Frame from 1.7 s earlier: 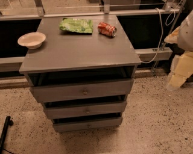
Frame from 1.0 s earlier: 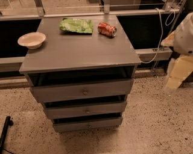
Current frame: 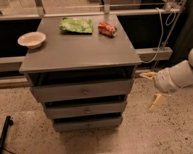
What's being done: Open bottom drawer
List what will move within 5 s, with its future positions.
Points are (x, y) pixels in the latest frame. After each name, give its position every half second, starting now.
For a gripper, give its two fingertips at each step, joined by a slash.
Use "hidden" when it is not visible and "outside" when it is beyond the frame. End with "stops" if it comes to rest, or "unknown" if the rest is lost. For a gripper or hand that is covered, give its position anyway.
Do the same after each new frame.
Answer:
robot gripper with yellow fingers: (140, 75)/(149, 112) (131, 83)/(140, 120) (120, 94)/(129, 131) (113, 102)/(121, 139) (115, 107)/(124, 143) (121, 116)/(131, 150) (122, 121)/(133, 153) (120, 122)/(132, 153) (118, 122)/(129, 153) (114, 122)/(125, 152) (111, 122)/(120, 151)

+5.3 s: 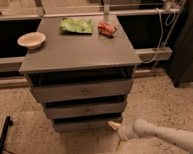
robot gripper with yellow fingers: (108, 122)/(117, 150) (108, 120)/(116, 147) (108, 120)/(116, 146) (107, 121)/(116, 145) (105, 120)/(114, 142) (106, 117)/(114, 139) (107, 114)/(113, 135) (108, 114)/(112, 133) (107, 115)/(110, 131) (106, 115)/(110, 132) (105, 119)/(109, 136)

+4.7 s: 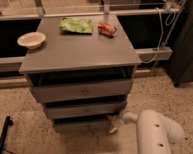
gray wooden drawer: (88, 124) (88, 126) (88, 128) (88, 130) (88, 130) (88, 130) (88, 130) (88, 130) (89, 131) (89, 131) (89, 134)
robot gripper with yellow fingers: (106, 115)/(109, 132) (105, 121)/(109, 138) (104, 127)/(109, 143) (104, 132)/(109, 146) (105, 134)/(108, 144) (106, 132)/(108, 139) (106, 128)/(107, 132) (105, 126)/(105, 128) (104, 127)/(105, 129) (104, 130)/(104, 132) (103, 137)/(104, 139)

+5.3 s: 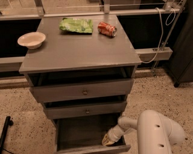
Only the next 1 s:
robot gripper with yellow fingers: (102, 143)/(103, 145) (104, 144)/(106, 146) (106, 145)/(108, 147)

